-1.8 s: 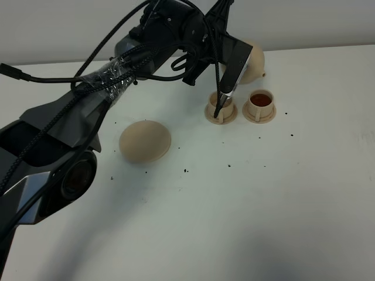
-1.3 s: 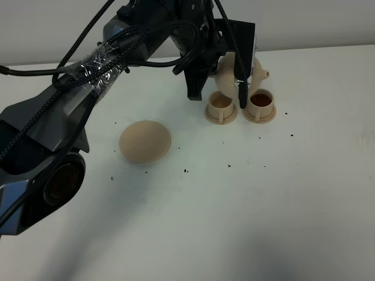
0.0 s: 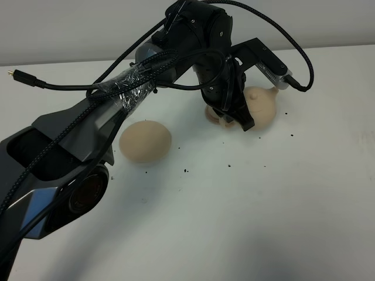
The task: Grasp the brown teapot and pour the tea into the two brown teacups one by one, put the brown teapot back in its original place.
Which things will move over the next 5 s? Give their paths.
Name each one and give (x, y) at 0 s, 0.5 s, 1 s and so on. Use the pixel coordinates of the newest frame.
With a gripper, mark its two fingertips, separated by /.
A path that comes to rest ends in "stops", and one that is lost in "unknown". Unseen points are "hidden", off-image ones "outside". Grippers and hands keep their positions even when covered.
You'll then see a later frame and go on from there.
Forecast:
brown teapot: (255, 109) (249, 89) (194, 85) (172, 91) (175, 84) (181, 79) (186, 76) (189, 73) (190, 71) (195, 71) (197, 71)
black robot gripper: (230, 121)/(223, 117) (223, 104)/(216, 100) (168, 96)/(162, 91) (147, 95)/(145, 89) (151, 84)/(150, 78) (157, 76)/(156, 71) (162, 71)/(162, 66) (166, 67)/(166, 61) (168, 62)/(169, 57) (174, 59)/(176, 53) (177, 57)/(180, 52)

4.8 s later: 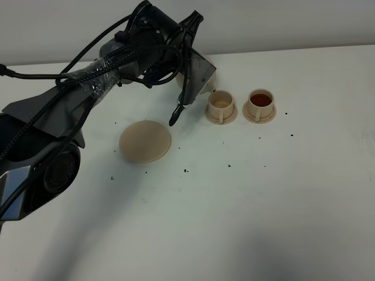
brown teapot: (196, 72) (198, 71) (200, 69) (205, 67) (209, 66) (208, 67) (208, 67) (210, 66) (210, 67) (211, 66) (214, 64)
black robot gripper: (176, 58)/(178, 53) (179, 55)/(182, 50) (183, 53)/(186, 48) (189, 50)/(192, 45) (195, 48)/(198, 43) (195, 47)/(199, 43) (196, 47)/(200, 43) (198, 46)/(202, 42) (199, 47)/(203, 43) (200, 46)/(204, 42) (203, 44)/(207, 40)

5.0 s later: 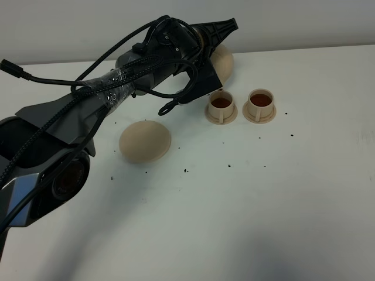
brown teapot: (214, 64) (215, 64) (217, 65) (218, 65) (219, 64) (219, 64) (219, 65) (215, 66) (206, 65) (189, 62) (181, 68)
black robot gripper: (203, 44)/(207, 40) (204, 44)/(209, 40) (206, 44)/(211, 41) (208, 44)/(213, 41) (209, 44)/(214, 40) (209, 44)/(214, 40) (208, 44)/(213, 41) (200, 48)/(204, 43) (186, 53)/(188, 48) (163, 61)/(162, 55) (161, 80)/(156, 76)

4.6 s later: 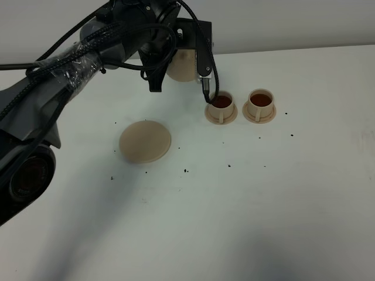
brown teapot: (185, 61) (180, 70) (148, 103) (139, 121) (141, 131) (142, 133) stops
black robot gripper: (159, 63)/(157, 57) (161, 85)/(155, 81) (133, 121)/(125, 118) (125, 138)/(117, 135) (128, 148)/(119, 145) (128, 154)/(115, 148) (127, 159)/(109, 150) (106, 185)/(83, 174) (53, 245)/(26, 232) outside outside

